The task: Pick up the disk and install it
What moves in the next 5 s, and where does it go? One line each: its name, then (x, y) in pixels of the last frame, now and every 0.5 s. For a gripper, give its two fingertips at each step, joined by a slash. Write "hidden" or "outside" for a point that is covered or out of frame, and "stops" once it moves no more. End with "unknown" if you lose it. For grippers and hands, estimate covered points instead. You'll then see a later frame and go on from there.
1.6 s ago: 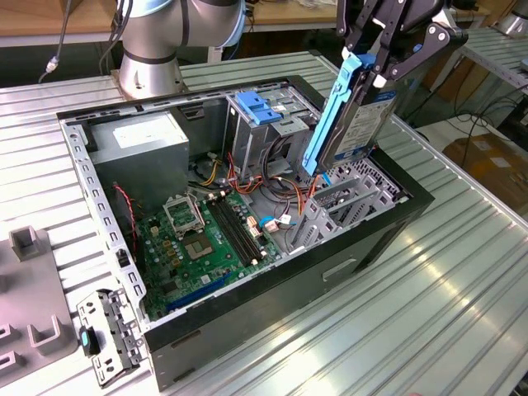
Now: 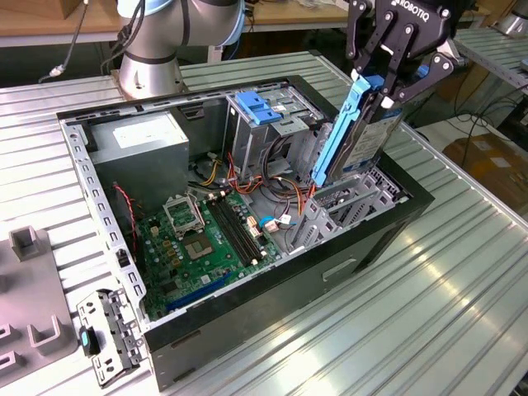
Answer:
hard disk in blue caddy: (368, 128) (368, 134) (369, 141) (368, 144) (368, 146) (368, 148) (367, 151) (366, 154) (364, 161) (361, 170) (358, 176)
gripper: (356, 102)/(372, 117) (357, 112)/(373, 126) (357, 120)/(372, 134) (356, 123)/(371, 137) (356, 124)/(370, 138) (356, 126)/(371, 140) (357, 127)/(372, 141) (356, 130)/(371, 144) (352, 139)/(367, 153) (349, 148)/(363, 161) (347, 154)/(360, 168)

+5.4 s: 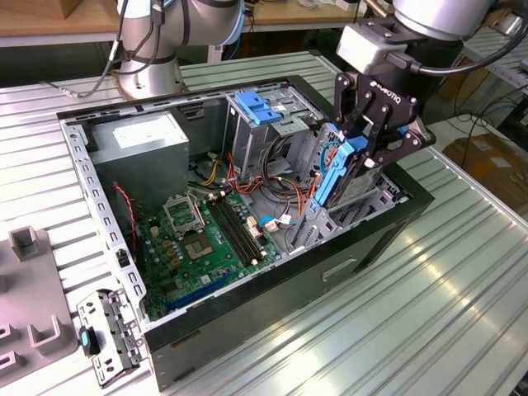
hard disk in blue caddy: (356, 179) (353, 185) (350, 190) (347, 195) (343, 202) (339, 209) (335, 216) (332, 222) stops
gripper: (345, 158)/(358, 172) (343, 163)/(356, 177) (340, 171)/(352, 184) (338, 173)/(351, 187) (339, 174)/(351, 187) (337, 172)/(353, 189) (339, 174)/(351, 187) (345, 181)/(345, 181) stops

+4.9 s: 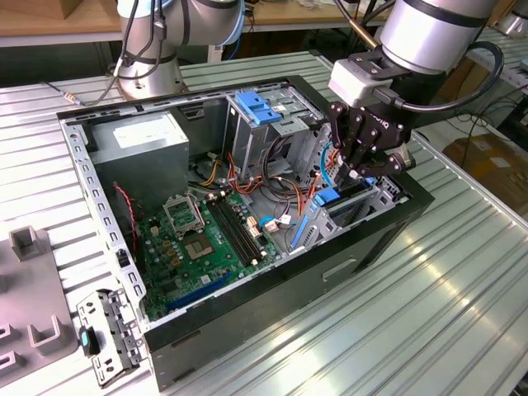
gripper: (345, 181)/(346, 181) (348, 180)/(348, 181) (352, 179)/(353, 180) (354, 179)/(354, 179) (355, 178)/(355, 178) (360, 174)/(360, 174) (364, 169)/(364, 170) (365, 167)/(365, 167) (367, 162)/(368, 162) (368, 161)/(369, 161) (369, 157)/(369, 157)

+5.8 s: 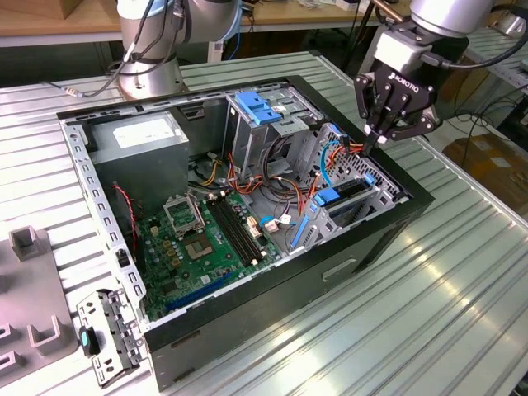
gripper: (371, 149)/(371, 149) (373, 146)/(373, 147) (373, 146)/(374, 146) (375, 145)/(375, 146) (377, 142)/(377, 142) (377, 139)/(378, 139) (376, 137)/(380, 139) (376, 137)/(381, 139) (375, 136)/(384, 140) stops

